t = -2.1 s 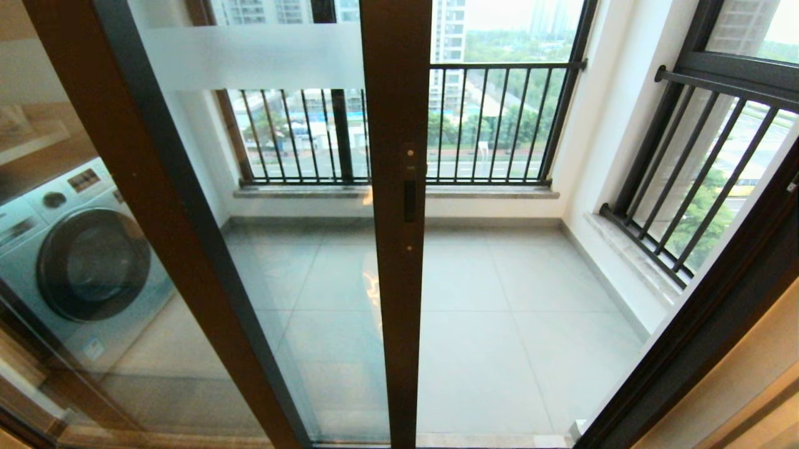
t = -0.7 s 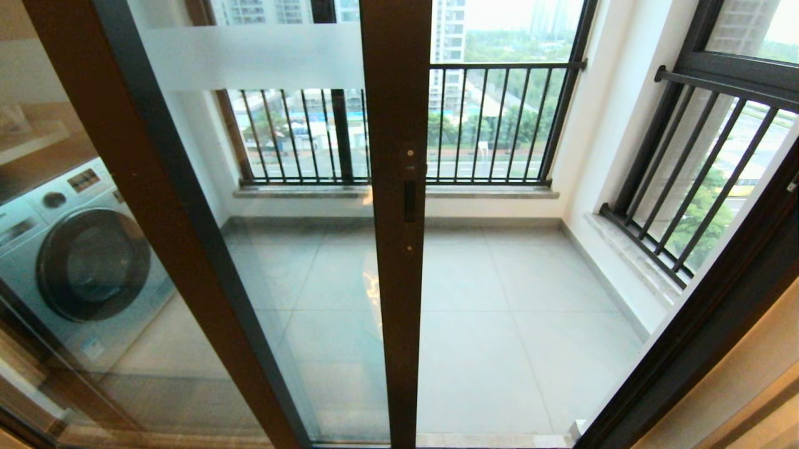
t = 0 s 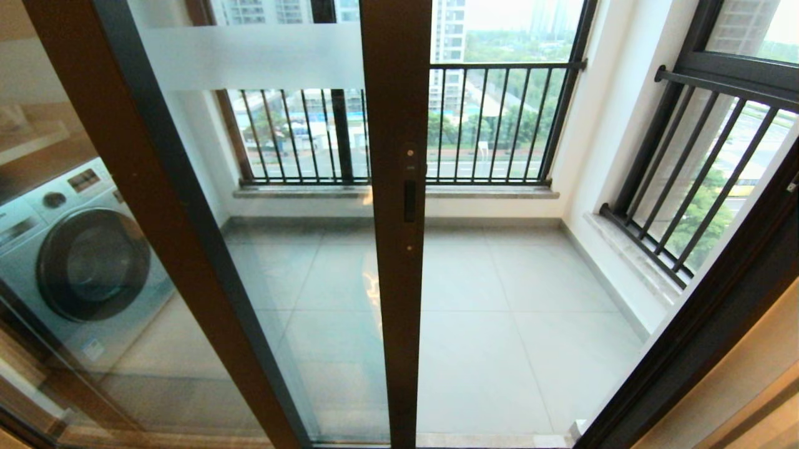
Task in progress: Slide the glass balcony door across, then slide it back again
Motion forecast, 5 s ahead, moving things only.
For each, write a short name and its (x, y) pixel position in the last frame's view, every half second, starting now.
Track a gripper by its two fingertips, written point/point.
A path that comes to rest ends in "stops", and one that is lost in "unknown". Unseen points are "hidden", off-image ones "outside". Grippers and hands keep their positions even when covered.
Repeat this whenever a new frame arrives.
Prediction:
robot's right gripper: outside outside outside outside (741, 242)/(743, 242) (674, 276)/(677, 275) (675, 249)/(678, 248) (583, 201)/(586, 201) (489, 187)/(492, 187) (463, 189)/(466, 188) (440, 191)/(443, 191)

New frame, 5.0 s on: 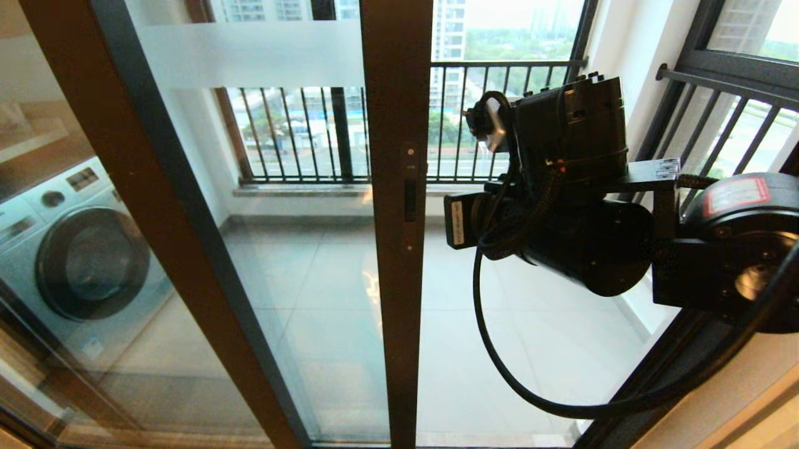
robot's right gripper: (440, 191)/(443, 191) (429, 197)/(432, 196) (427, 198)/(429, 198) (422, 203)/(425, 203) (422, 197)/(424, 197) (428, 193)/(430, 193) (421, 197)/(424, 197) (425, 198)/(428, 198) (432, 195)/(434, 195) (437, 197)/(439, 197) (447, 196)/(450, 196)

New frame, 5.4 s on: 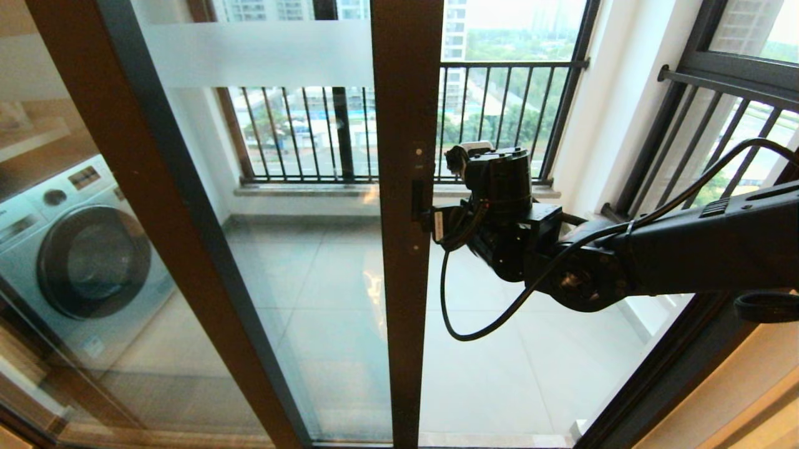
sliding glass door with dark frame: (227, 206) (242, 205) (257, 204) (270, 203) (277, 203) (283, 202) (292, 202) (303, 201) (315, 200) (326, 200) (328, 200)
robot's right gripper: (452, 195)/(455, 195) (477, 193)/(479, 193) (497, 190)/(500, 190) (509, 188)/(512, 188) (526, 192)/(529, 192) (541, 187)/(544, 187) (554, 185)/(557, 184) (574, 180)/(577, 180) (598, 186)/(601, 186) (619, 192)/(621, 192) (613, 188)/(616, 188)

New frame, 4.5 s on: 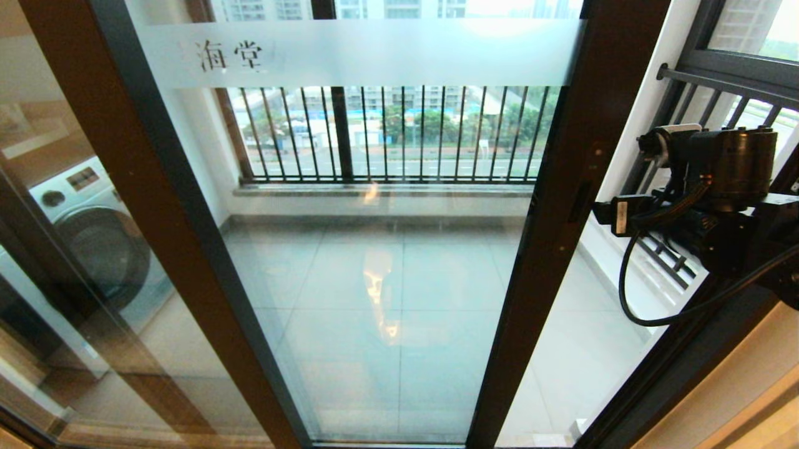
sliding glass door with dark frame: (327, 200) (328, 200) (328, 200) (328, 200) (330, 201) (331, 201) (340, 201) (354, 202) (367, 200) (377, 198) (379, 197)
robot's right gripper: (619, 192)/(622, 192) (612, 188)/(615, 188) (601, 194)/(604, 193) (598, 195)/(601, 194) (607, 196)/(610, 196) (615, 196)/(617, 196) (626, 196)/(629, 196) (643, 197)/(646, 196) (658, 195)/(661, 195) (688, 186)/(691, 186) (699, 185)/(702, 185)

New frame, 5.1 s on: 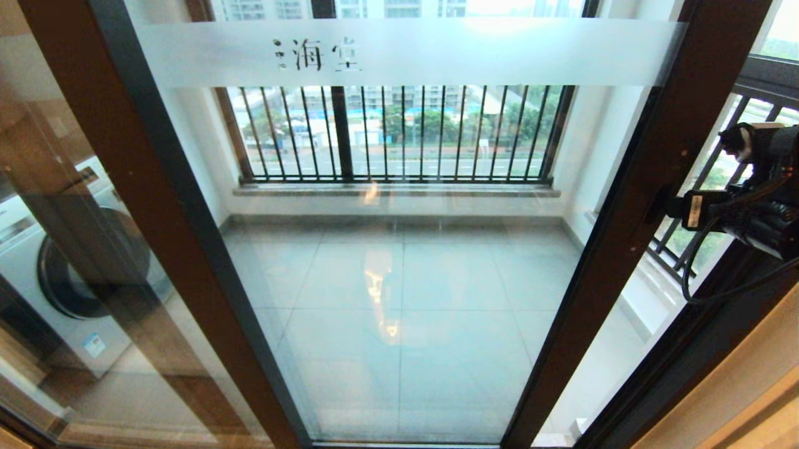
sliding glass door with dark frame: (380, 197) (380, 198) (381, 198) (383, 199) (390, 200) (401, 200) (413, 200) (425, 200) (430, 197) stops
robot's right gripper: (694, 189)/(698, 189) (678, 195)/(681, 195) (681, 201)/(684, 201) (689, 201)/(692, 201) (696, 201)/(699, 201) (716, 200)/(719, 200) (732, 197)/(735, 197) (745, 197)/(749, 197) (768, 173)/(771, 173) outside outside

